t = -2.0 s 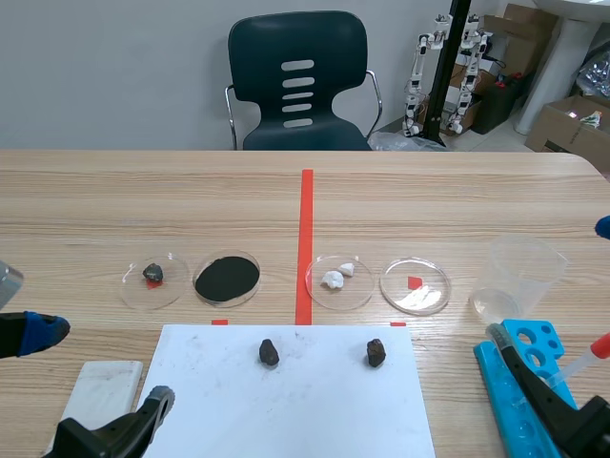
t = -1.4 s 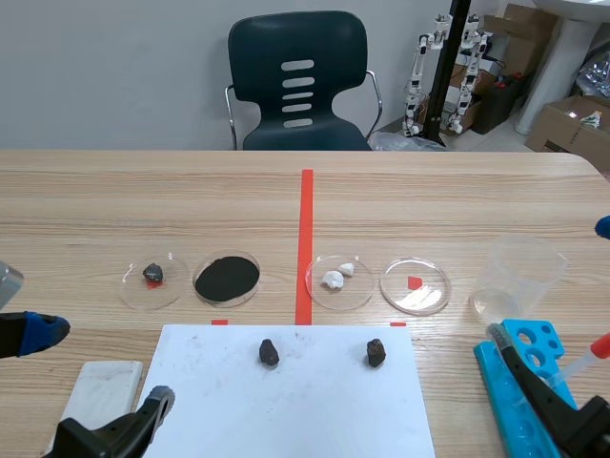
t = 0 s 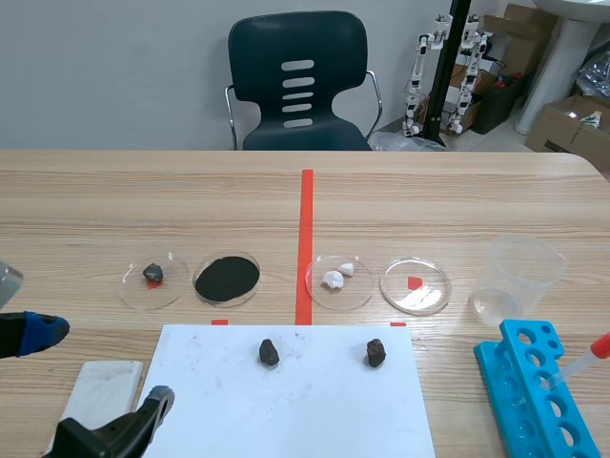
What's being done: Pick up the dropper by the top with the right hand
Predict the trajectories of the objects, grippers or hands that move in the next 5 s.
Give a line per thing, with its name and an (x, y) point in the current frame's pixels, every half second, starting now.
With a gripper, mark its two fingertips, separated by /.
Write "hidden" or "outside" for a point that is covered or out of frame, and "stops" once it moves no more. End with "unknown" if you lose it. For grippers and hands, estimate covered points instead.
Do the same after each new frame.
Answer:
right gripper: outside outside (579, 403)/(608, 316) (539, 391)/(608, 299) (543, 379)/(608, 292) (544, 380)/(608, 302) (553, 378)/(608, 318) (567, 369)/(608, 337) (580, 359)/(601, 341) (591, 353)/(600, 343) (592, 344)/(601, 334)

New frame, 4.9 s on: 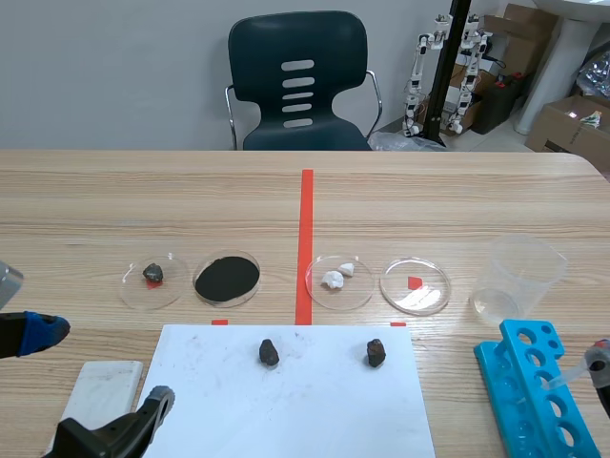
clear dropper with red bulb: (570, 374) (567, 329) (563, 284) (529, 245) (429, 334) (367, 347) stops
right gripper: (593, 354)/(601, 344) (588, 302)/(597, 290) (584, 250)/(593, 235) (553, 205)/(563, 188) (438, 302)/(449, 284) (367, 316)/(376, 299) stops

